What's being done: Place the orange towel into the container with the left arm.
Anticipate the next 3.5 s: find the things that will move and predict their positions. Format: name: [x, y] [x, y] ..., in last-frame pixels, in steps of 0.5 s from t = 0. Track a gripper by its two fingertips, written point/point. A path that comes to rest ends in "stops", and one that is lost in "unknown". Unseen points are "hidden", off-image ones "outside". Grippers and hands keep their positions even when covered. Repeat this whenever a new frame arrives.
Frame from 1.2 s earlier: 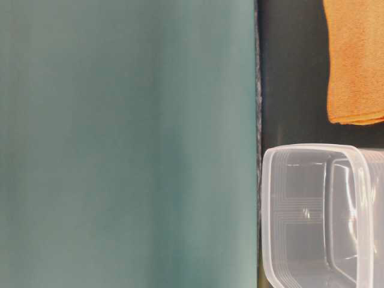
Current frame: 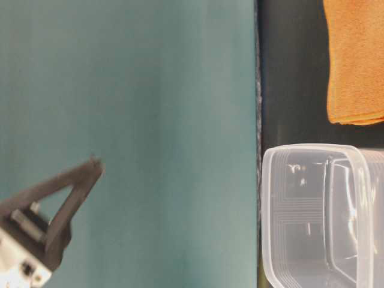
orange towel: [358, 60] [358, 60] [358, 60] [358, 60] [359, 58] [215, 69] [254, 157] [285, 225]
black robot gripper: [96, 159]/[102, 166] [182, 44]/[184, 52] [337, 28]/[337, 38] [383, 35]/[383, 41] [383, 44]/[383, 51] [186, 57]/[187, 65] [230, 159]/[231, 167] [265, 239]/[265, 246]

